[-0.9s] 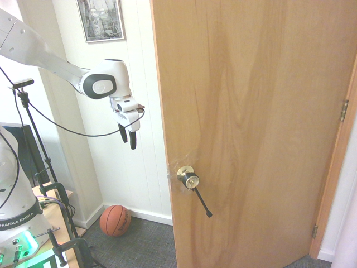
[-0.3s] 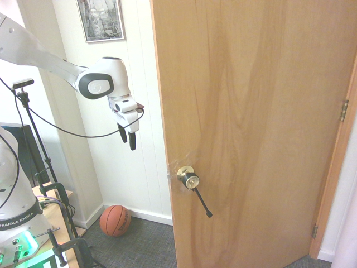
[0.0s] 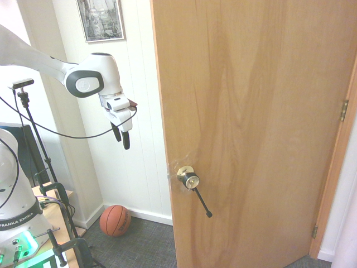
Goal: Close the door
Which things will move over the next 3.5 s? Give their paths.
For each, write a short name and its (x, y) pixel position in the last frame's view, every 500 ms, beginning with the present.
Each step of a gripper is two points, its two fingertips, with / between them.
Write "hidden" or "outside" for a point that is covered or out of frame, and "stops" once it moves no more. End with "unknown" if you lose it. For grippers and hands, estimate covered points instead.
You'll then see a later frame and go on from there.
wooden door: (254, 130) (254, 130) (254, 130) (254, 130) (254, 130) (254, 130) (250, 125) (255, 115)
gripper: (128, 148)/(120, 141) (133, 147)/(127, 138) (137, 156)/(131, 145) (137, 175)/(133, 159) (144, 187)/(142, 166) (181, 168)/(179, 149) (199, 142)/(192, 128) (170, 104)/(163, 96)

